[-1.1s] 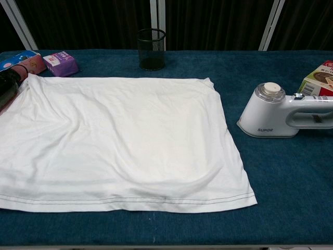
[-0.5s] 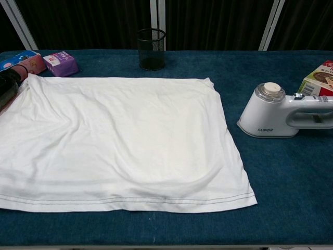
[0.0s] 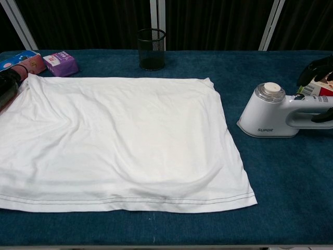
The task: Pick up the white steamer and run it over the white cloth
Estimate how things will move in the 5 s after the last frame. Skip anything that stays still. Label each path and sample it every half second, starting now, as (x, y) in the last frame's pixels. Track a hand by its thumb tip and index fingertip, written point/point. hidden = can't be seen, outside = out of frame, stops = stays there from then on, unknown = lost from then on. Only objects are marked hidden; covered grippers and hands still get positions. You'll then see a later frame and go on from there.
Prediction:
white handheld steamer: (290, 112) (290, 112) (290, 112) (290, 113) (286, 110) (277, 91) (265, 62) (226, 71) (185, 95) (172, 111) (178, 121)
left robot hand: outside outside outside outside outside outside (3, 127)/(33, 79) (35, 133)/(60, 111) (44, 136)/(69, 124) (47, 136)/(71, 125) (49, 136)/(73, 125)
right robot hand: (312, 120)/(298, 85) (306, 127)/(296, 94) (303, 130)/(297, 98) (298, 134)/(295, 101) (291, 134)/(292, 99) (281, 114)/(283, 76) (269, 83)/(269, 42) (232, 88)/(230, 50) (193, 109)/(187, 77) (178, 127)/(172, 97) (186, 137)/(177, 104)

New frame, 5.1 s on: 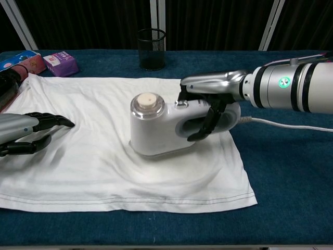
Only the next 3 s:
white handheld steamer: (180, 123) (189, 104) (206, 133) (249, 121) (274, 108) (275, 111) (275, 111)
left robot hand: (50, 136)/(74, 125) (52, 135)/(75, 124) (52, 135)/(76, 124) (30, 109)/(58, 96) outside outside outside
right robot hand: (188, 139)/(179, 105) (194, 119)/(189, 90) (214, 149)/(204, 116) (255, 139)/(250, 104) (288, 128)/(271, 89) outside outside

